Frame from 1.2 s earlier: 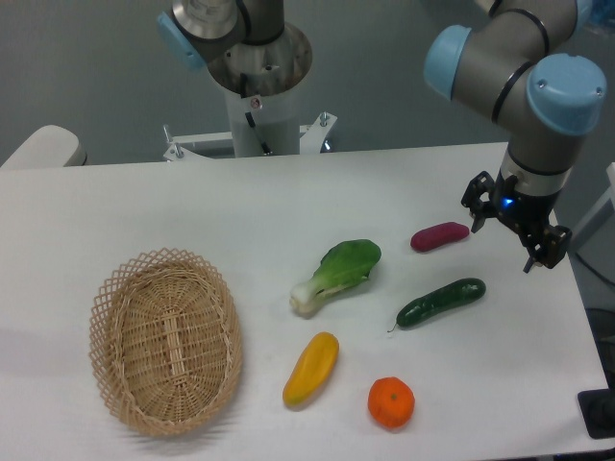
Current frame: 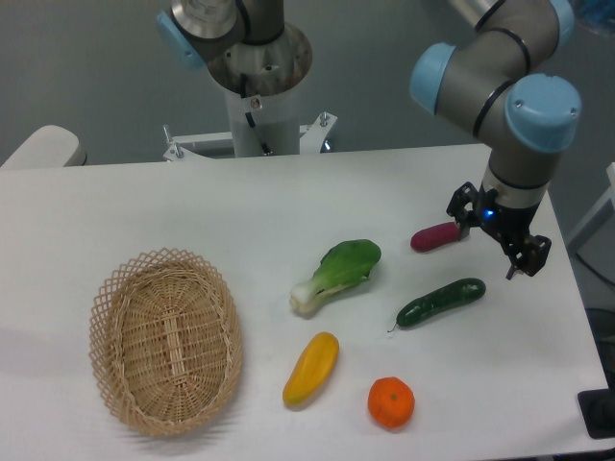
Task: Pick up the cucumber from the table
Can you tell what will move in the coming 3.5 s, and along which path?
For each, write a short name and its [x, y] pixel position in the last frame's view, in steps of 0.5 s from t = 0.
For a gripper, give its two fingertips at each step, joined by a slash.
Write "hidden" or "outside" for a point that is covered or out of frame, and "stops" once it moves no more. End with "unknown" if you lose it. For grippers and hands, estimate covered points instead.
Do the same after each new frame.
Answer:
dark green cucumber: [441, 302] [441, 302] [441, 302] [441, 302] [441, 302] [441, 303] [447, 302] [398, 299]
gripper: [509, 273]/[464, 237] [493, 283]/[450, 250] [478, 295]/[441, 259] [468, 303]/[432, 269] [463, 309]/[429, 277] [452, 306]/[435, 290] [458, 303]/[448, 294] [409, 299]/[398, 289]

